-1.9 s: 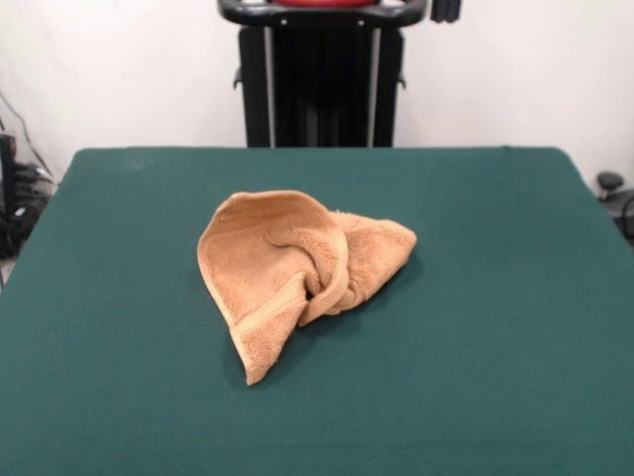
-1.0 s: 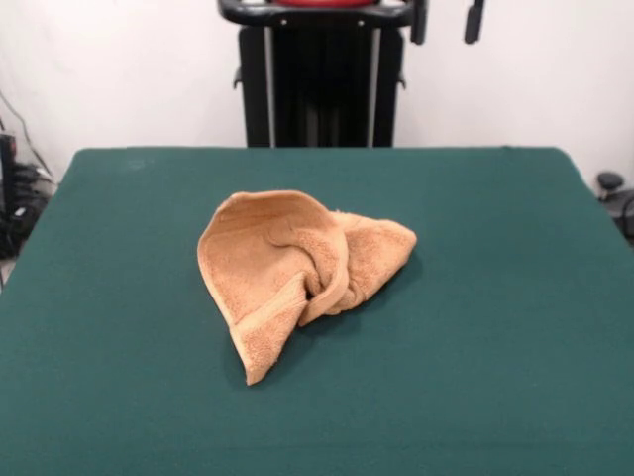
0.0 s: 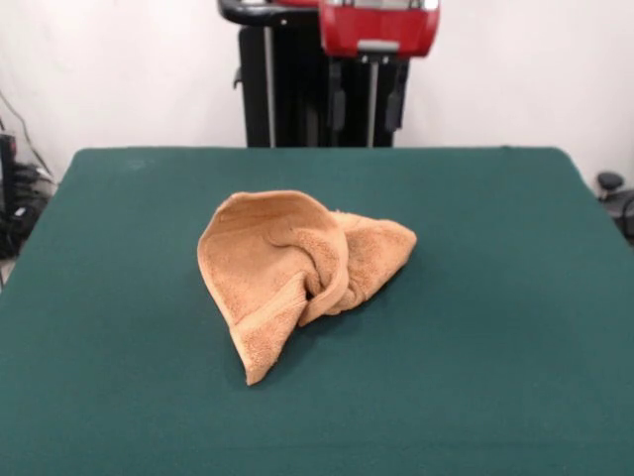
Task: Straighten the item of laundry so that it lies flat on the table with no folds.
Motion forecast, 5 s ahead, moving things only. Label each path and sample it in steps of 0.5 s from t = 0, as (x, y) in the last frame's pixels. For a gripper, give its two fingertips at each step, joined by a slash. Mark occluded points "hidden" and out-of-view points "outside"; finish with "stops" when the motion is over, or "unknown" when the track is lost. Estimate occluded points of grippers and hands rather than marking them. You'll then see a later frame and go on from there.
orange towel: (294, 266) (294, 266) (294, 266) (294, 266) (294, 266) (295, 268) (296, 275) (297, 284) (297, 285) (300, 287) (302, 288)
gripper: (388, 129)/(345, 127) (394, 183)/(351, 181) (387, 225)/(346, 222) (341, 245)/(301, 241) (340, 276)/(300, 273) (375, 300)/(337, 299) (396, 310)/(358, 309) (395, 340)/(358, 339) (395, 339)/(358, 338) (379, 338)/(378, 338) (379, 338)/(378, 338)

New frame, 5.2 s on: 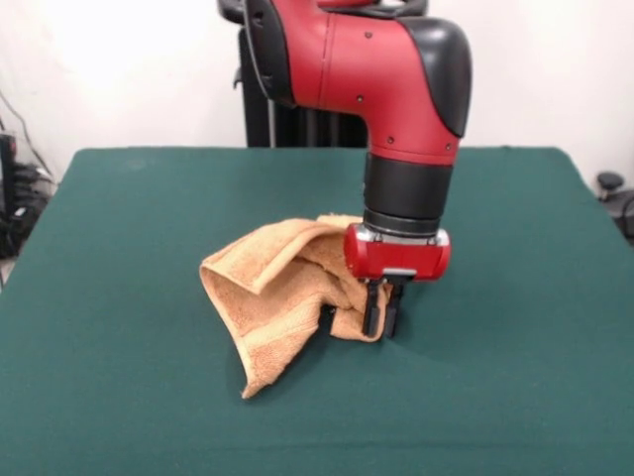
orange towel: (302, 288) (311, 278) (346, 241) (385, 192) (416, 152) (442, 107) (443, 84) (435, 79) (434, 91) (435, 142) (452, 187)
gripper: (379, 337)/(378, 337) (402, 276)/(401, 275) (452, 174)/(451, 174) (465, 93)/(464, 93) (487, 38)/(486, 38) outside outside outside outside outside (541, 24)/(539, 24)

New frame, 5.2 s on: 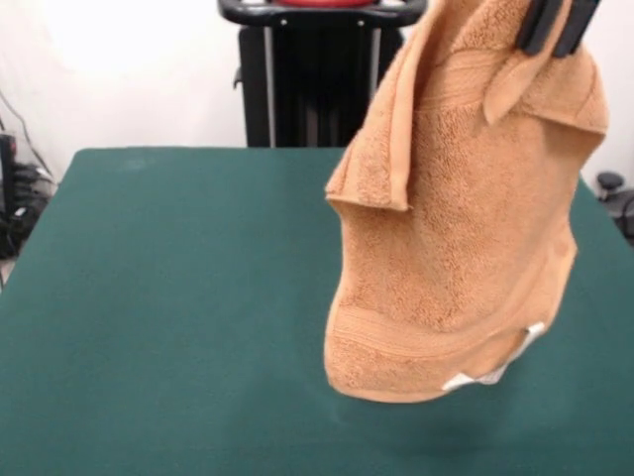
orange towel: (464, 204) (482, 199) (500, 177) (510, 144) (506, 123) (479, 117) (446, 95) (412, 181) (388, 328) stops
gripper: (552, 43)/(550, 43) (586, 44)/(584, 43) (627, 2)/(625, 2) outside outside outside outside outside outside outside outside

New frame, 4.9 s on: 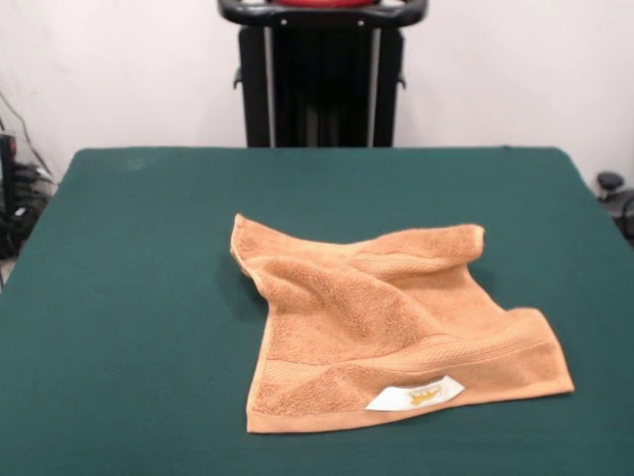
gripper: outside outside outside (497, 17)/(435, 3) (467, 90)/(413, 76) (459, 102)/(406, 88) (465, 133)/(410, 121) (439, 202)/(386, 191) (422, 258)/(373, 249) (424, 286)/(378, 278) (438, 301)/(393, 294)

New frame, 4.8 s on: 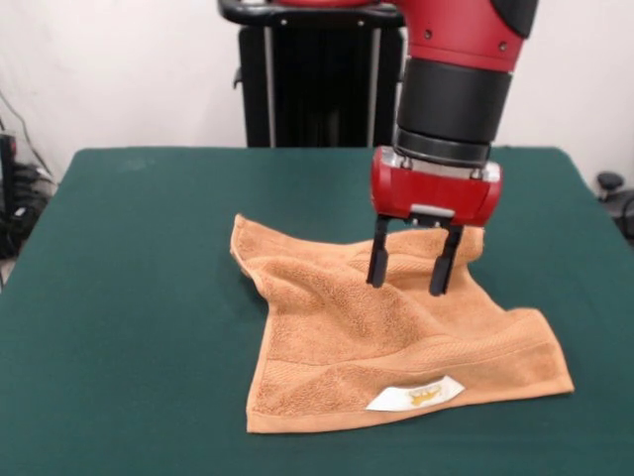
orange towel: (388, 328) (388, 328) (388, 328) (388, 328) (388, 328) (388, 331) (385, 344) (376, 362) (372, 371) stops
gripper: (428, 292)/(382, 285) (450, 306)/(405, 300) (427, 314)/(381, 308) (393, 316)/(346, 308) (399, 351)/(351, 344) (399, 405)/(354, 399) (403, 441)/(357, 437) outside outside (422, 468)/(371, 468) (455, 364)/(401, 364)

